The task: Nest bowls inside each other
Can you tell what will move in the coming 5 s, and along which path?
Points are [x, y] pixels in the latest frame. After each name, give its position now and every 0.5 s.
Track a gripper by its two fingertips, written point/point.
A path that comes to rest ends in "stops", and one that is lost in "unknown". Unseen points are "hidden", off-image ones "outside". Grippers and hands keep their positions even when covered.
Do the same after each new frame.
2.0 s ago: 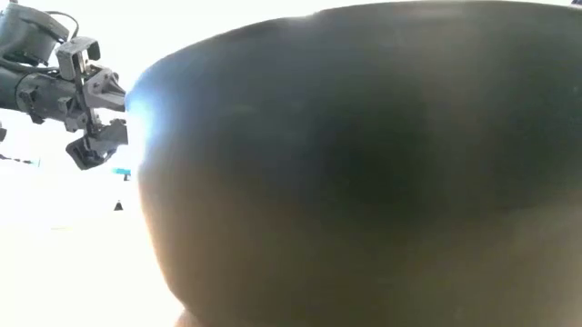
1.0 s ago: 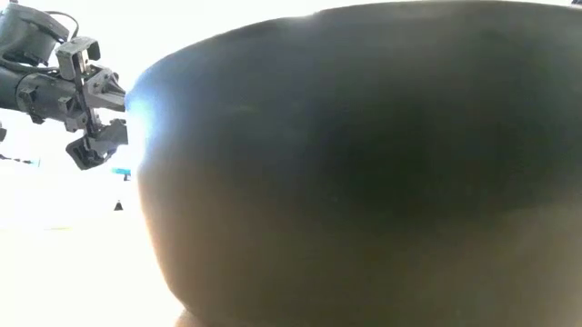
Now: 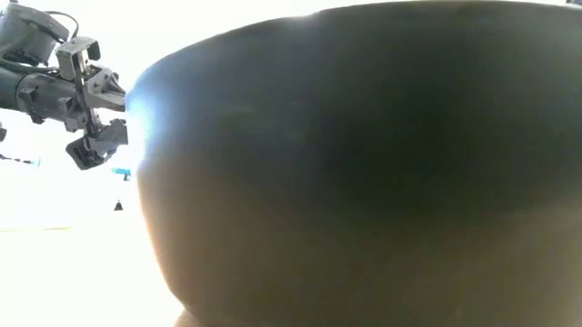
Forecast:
left gripper: [160, 109]/[164, 136] [137, 57]/[159, 87] outside [62, 0]/[79, 8] outside outside outside outside outside outside outside
right gripper: [459, 114]/[455, 136] [473, 76]/[460, 99] outside outside outside outside outside outside outside outside outside

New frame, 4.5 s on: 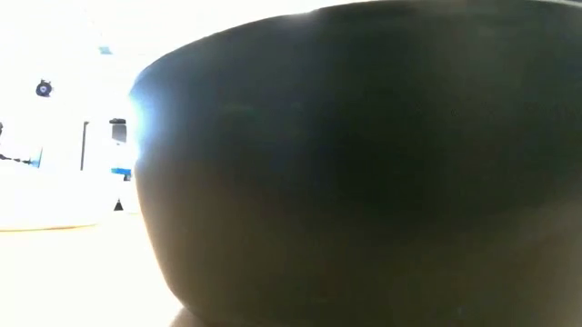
right gripper: outside outside outside outside [352, 82]/[357, 82] [314, 126]/[319, 126] [302, 166]/[307, 166] [297, 166]/[305, 166] [290, 162]/[305, 162] [286, 150]/[308, 150] [286, 127]/[314, 127]

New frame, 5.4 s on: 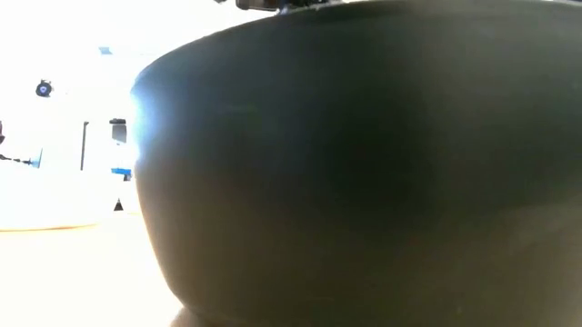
left gripper: outside outside outside outside outside outside outside [216, 70]/[186, 83] [213, 118]/[187, 124] [211, 150]/[189, 154] [211, 174]/[193, 177]
right gripper: [286, 109]/[318, 109] [277, 149]/[302, 149] [277, 168]/[296, 168] [273, 168]/[302, 168] [291, 123]/[327, 123] [339, 88]/[372, 88] outside outside outside outside outside

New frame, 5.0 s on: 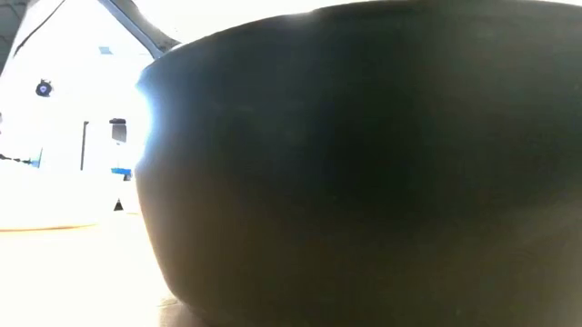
left gripper: [211, 174]/[193, 177] [206, 184]/[197, 186] [200, 184]/[197, 186] [205, 150]/[202, 152] [223, 119]/[219, 121] [237, 119]/[233, 121] [246, 128]/[242, 129] [255, 136]/[250, 138] [256, 184]/[251, 186] [258, 197]/[246, 198] [262, 194]/[241, 196]

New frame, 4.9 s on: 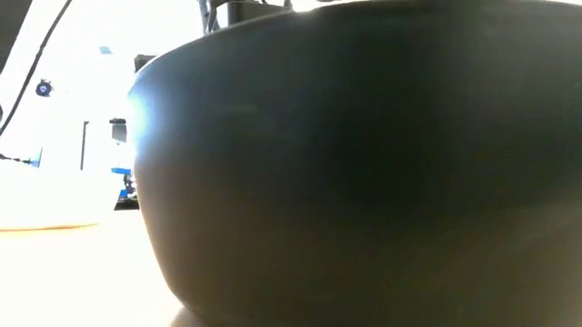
left gripper: [260, 198]/[242, 200] [268, 173]/[233, 174] [259, 127]/[218, 129] [254, 145]/[214, 146] [252, 166]/[215, 166] [247, 178]/[223, 178] [235, 144]/[226, 144] [236, 147]/[227, 147] [243, 154]/[224, 153] [249, 161]/[220, 160] [255, 165]/[216, 163]

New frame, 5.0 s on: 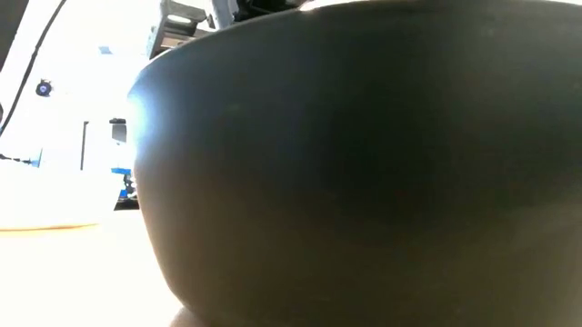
left gripper: [255, 165]/[216, 163] [274, 104]/[243, 107] [249, 81]/[228, 88] [231, 61]/[219, 67] [214, 41]/[209, 46] [203, 29]/[204, 34] [203, 30]/[204, 35] [199, 24]/[200, 28] [194, 17]/[195, 21] [188, 8]/[189, 11] [182, 0]/[184, 2]
right gripper: outside outside outside outside outside outside outside outside [325, 106]/[352, 106] [319, 110]/[347, 110] [314, 114]/[341, 114]

